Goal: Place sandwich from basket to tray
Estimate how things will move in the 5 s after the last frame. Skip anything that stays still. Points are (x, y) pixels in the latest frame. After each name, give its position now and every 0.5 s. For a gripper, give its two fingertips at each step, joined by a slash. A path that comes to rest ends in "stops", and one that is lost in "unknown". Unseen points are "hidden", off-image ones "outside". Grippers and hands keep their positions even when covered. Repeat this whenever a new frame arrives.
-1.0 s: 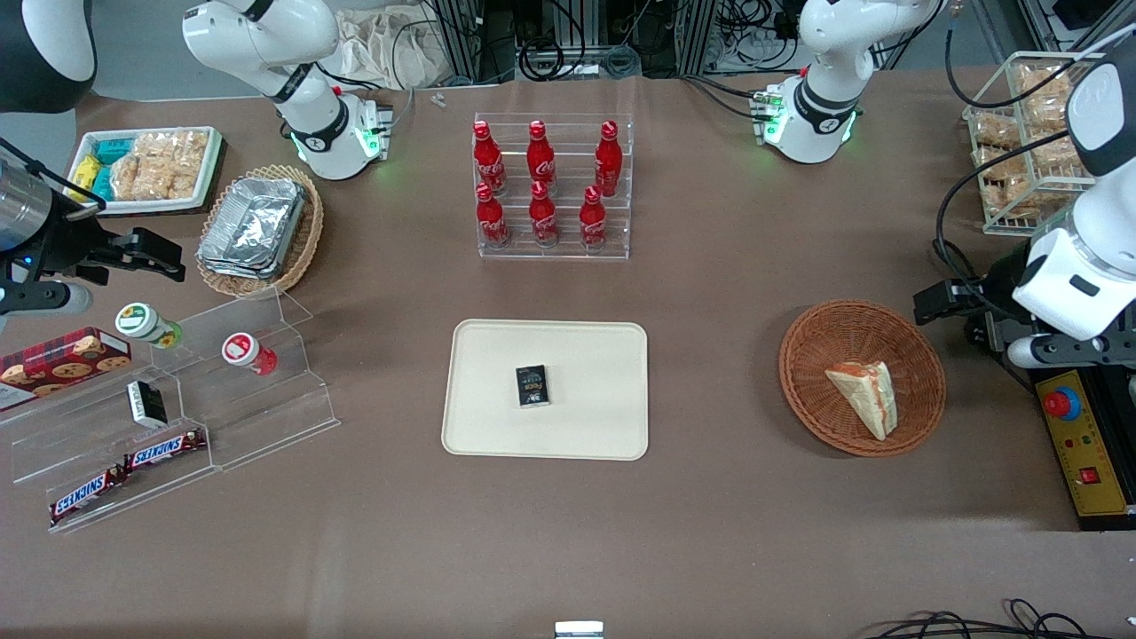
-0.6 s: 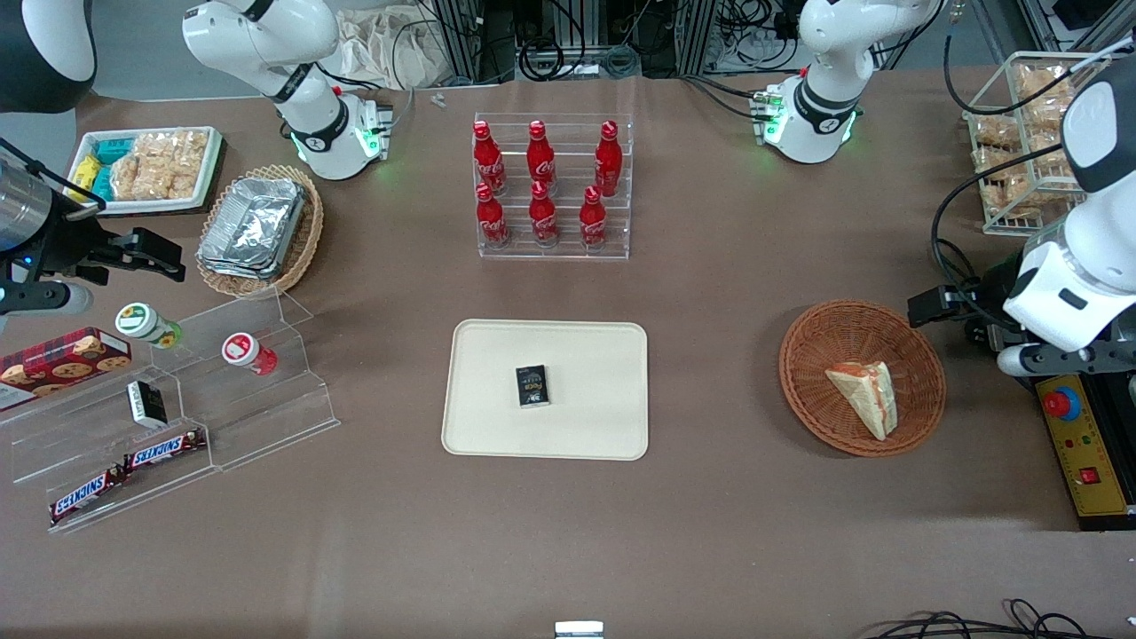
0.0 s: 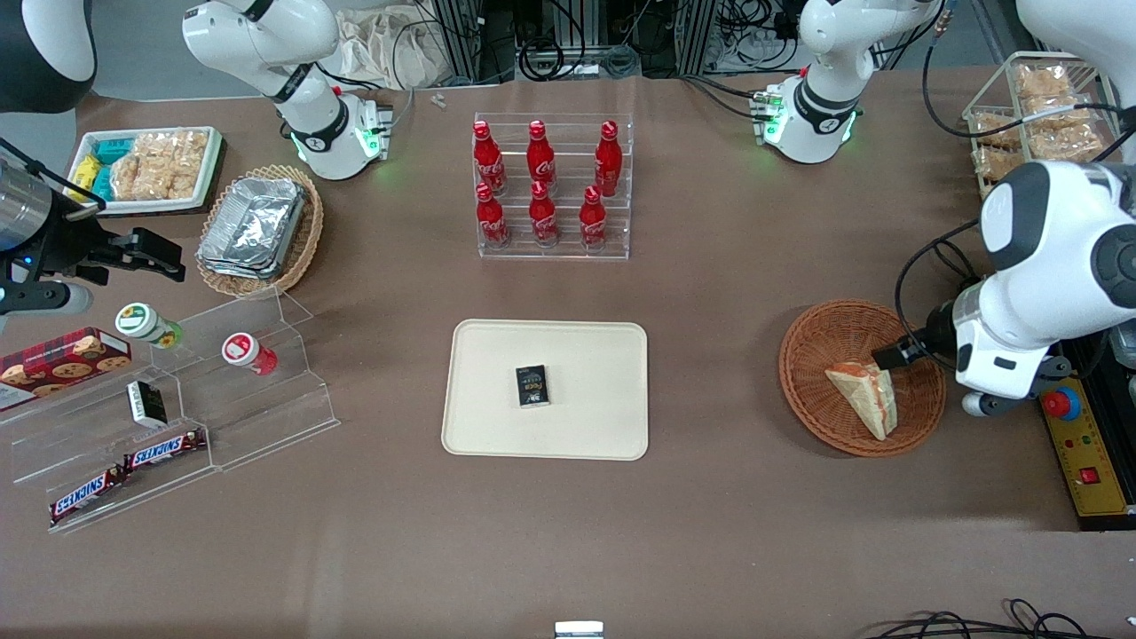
wrapped triangular sandwich: (866, 394) (866, 394) (866, 394) (866, 394) (872, 391) (878, 387) (882, 385) hidden hidden hidden (616, 406)
gripper: (883, 367)/(931, 341) (892, 397)/(927, 364) (871, 400)/(902, 364) (855, 397)/(883, 363) (859, 392)/(872, 375) (880, 380)/(890, 371) (832, 367)/(843, 363) (674, 391)/(685, 390) (630, 405)/(640, 403) (606, 388)/(619, 385) (610, 400)/(658, 389)

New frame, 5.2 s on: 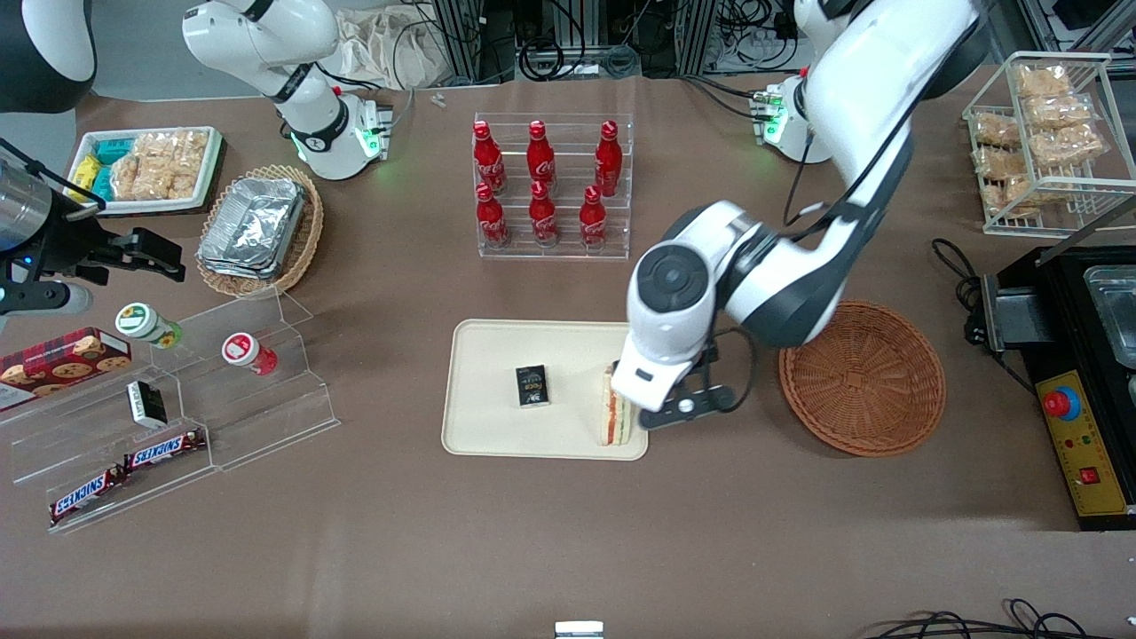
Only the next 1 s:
gripper: (641, 391)/(696, 374) (766, 360)/(823, 330) (850, 353)/(910, 326)

